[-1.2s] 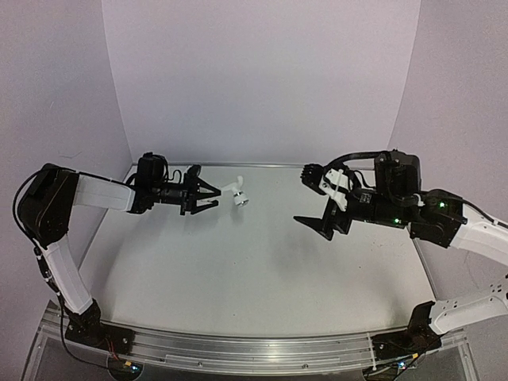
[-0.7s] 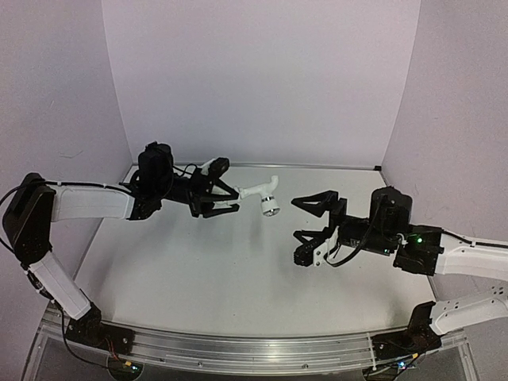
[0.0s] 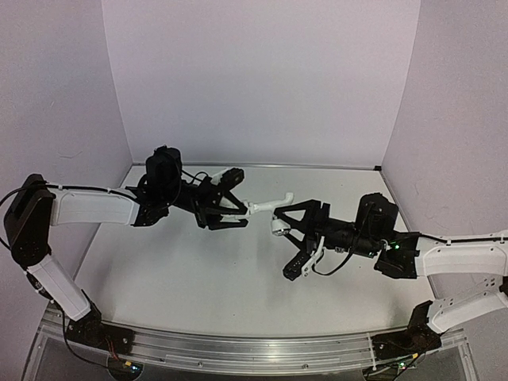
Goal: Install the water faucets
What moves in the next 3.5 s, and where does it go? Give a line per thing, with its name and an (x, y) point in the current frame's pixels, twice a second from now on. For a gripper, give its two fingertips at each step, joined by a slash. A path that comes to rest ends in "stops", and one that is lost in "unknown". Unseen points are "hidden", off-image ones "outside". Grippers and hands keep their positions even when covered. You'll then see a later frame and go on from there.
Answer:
white faucet with elbow fitting: (264, 214) (264, 217) (265, 221) (252, 228) (223, 238) (217, 240) stops
robot's left gripper: (246, 222)/(245, 211) (247, 225)/(246, 214) (249, 227)/(247, 212) (228, 205)/(229, 178) (207, 202)/(220, 181) (189, 215)/(211, 203) (132, 191)/(158, 180) unknown
robot's right gripper: (279, 227)/(276, 212) (277, 228)/(275, 215) (277, 227)/(275, 219) (287, 216)/(287, 216) (281, 223)/(287, 200) (285, 192)/(305, 162) (345, 165)/(369, 156) unknown

